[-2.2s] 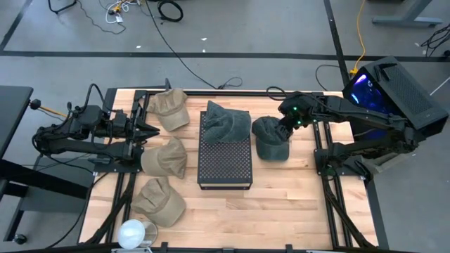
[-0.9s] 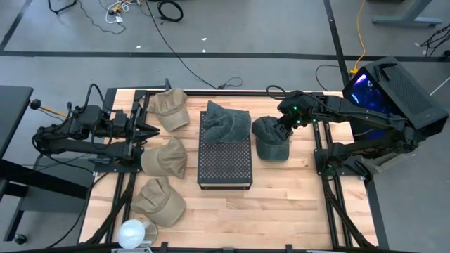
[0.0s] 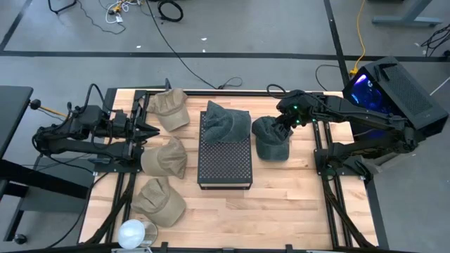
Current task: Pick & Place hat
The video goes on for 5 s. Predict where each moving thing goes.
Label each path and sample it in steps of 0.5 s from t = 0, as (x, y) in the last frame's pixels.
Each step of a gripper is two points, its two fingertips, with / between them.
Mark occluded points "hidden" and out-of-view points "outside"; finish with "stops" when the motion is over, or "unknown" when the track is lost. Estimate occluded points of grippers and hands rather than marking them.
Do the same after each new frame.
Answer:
robot's right gripper: (272, 126)/(275, 121) (272, 126)/(275, 122) (273, 123)/(277, 119) (280, 120)/(286, 117) (279, 123)/(284, 120) (273, 127)/(282, 123) (268, 131)/(278, 128) (268, 132)/(275, 130) (271, 133)/(274, 132) stops

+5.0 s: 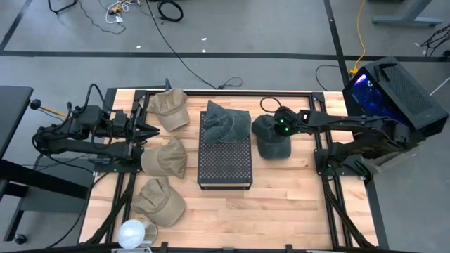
dark green cap: (272, 136) (273, 124) (273, 111) (269, 97) (255, 100) (243, 107) (238, 111) (234, 113) (231, 114) (229, 115) (227, 117)
robot's right gripper: (273, 130)/(273, 130) (276, 120)/(276, 120) (277, 106)/(277, 106) (275, 90)/(275, 90) (259, 96)/(259, 96) (246, 103)/(246, 103) (240, 107)/(240, 107) (237, 111)/(237, 111) (233, 111)/(233, 111) stops

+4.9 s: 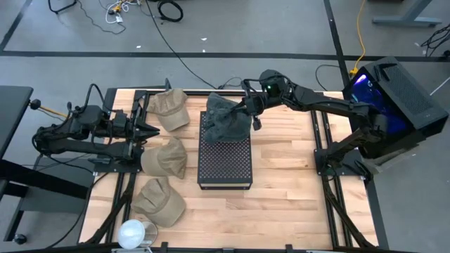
robot's right gripper: (230, 112)/(230, 112) (230, 109)/(230, 108) (230, 110)/(229, 106) (230, 110)/(229, 104) (237, 102)/(237, 96) (244, 103)/(244, 97) (253, 121)/(253, 115) (257, 137)/(256, 132) (257, 145)/(256, 139) (257, 148)/(256, 142) (260, 146)/(260, 140)

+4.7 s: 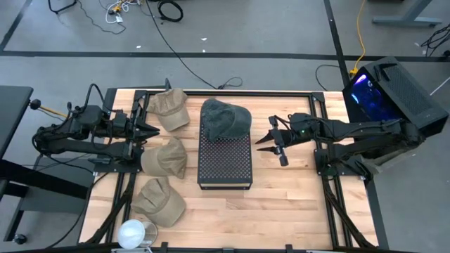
robot's right gripper: (257, 149)/(256, 144) (264, 144)/(263, 139) (271, 141)/(271, 141) (276, 142)/(276, 142) (279, 145)/(279, 145) (280, 149)/(280, 149) (282, 151)/(282, 151) stops

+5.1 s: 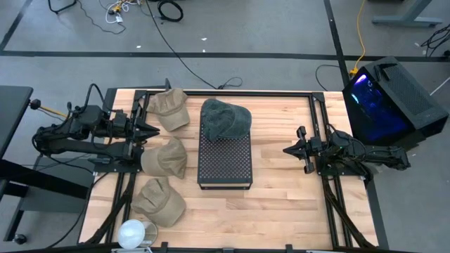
robot's left gripper: (161, 131)/(160, 134) (161, 131)/(160, 133) (155, 125)/(154, 128) (150, 114)/(150, 117) (149, 105)/(149, 108) (155, 88)/(155, 91) (167, 82)/(168, 84) (166, 66)/(168, 68) (167, 58)/(169, 60) (164, 56)/(167, 58) (163, 57)/(164, 59)

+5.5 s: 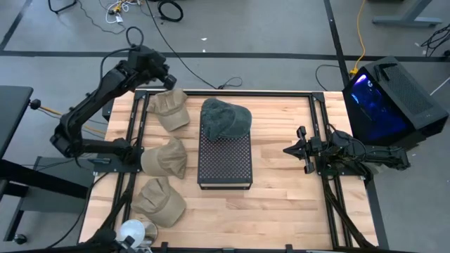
robot's left gripper: (168, 66)/(170, 67) (165, 83)/(167, 84) (166, 93)/(168, 93) (165, 100)/(167, 100) (161, 106)/(170, 102) (167, 106)/(174, 98) (171, 97)/(177, 89) (175, 101)/(179, 92) (174, 103)/(178, 94) (174, 103)/(179, 95) (167, 109)/(172, 101)

